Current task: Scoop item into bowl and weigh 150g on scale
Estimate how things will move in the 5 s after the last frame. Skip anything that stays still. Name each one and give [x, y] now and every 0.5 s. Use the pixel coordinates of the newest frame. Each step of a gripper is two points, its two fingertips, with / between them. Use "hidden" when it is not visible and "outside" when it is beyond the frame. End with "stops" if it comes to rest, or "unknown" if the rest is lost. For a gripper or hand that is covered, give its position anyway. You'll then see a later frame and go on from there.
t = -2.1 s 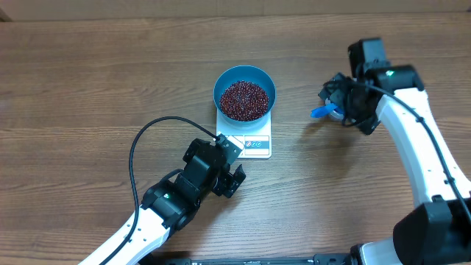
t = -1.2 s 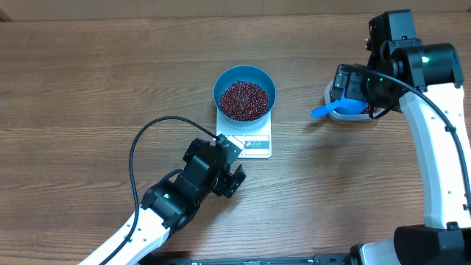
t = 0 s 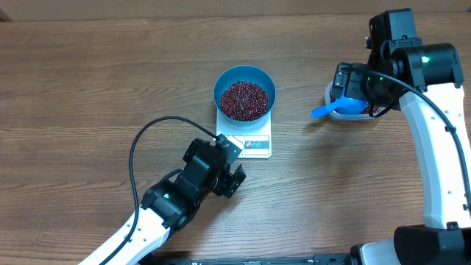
robot's left gripper: [209, 144]/[238, 167] [209, 145]/[238, 167] [207, 148]/[236, 171] [207, 146]/[238, 167] [206, 131]/[240, 149] [204, 127]/[239, 144] [205, 126]/[240, 143] [205, 130]/[240, 147] [203, 147]/[237, 161] [203, 153]/[237, 167] [201, 153]/[235, 165]

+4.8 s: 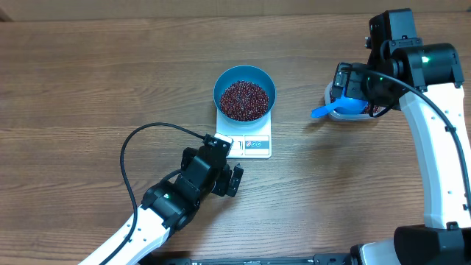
robot's left gripper: [203, 154]/[237, 167] [192, 148]/[226, 159] [163, 128]/[201, 135] [136, 122]/[177, 125] [113, 144]/[154, 142] [118, 155]/[157, 152] stops
robot's right gripper: [338, 89]/[381, 96] [338, 89]/[381, 96] [338, 89]/[381, 96] [338, 89]/[381, 96] [338, 89]/[381, 96] [338, 89]/[381, 96] [338, 89]/[381, 96] [338, 89]/[381, 96] [338, 89]/[381, 96] [338, 89]/[381, 96] [330, 56]/[370, 63]

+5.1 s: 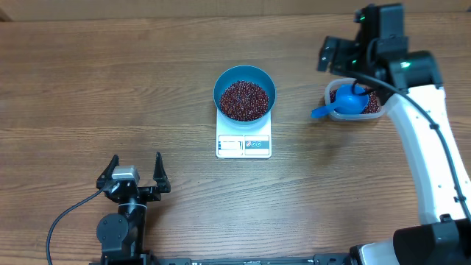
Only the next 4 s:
robot's right gripper: [321, 55]/[361, 62] [310, 71]/[347, 75] [317, 115]/[353, 114] [324, 145]/[362, 140] [342, 147]/[382, 146] stops

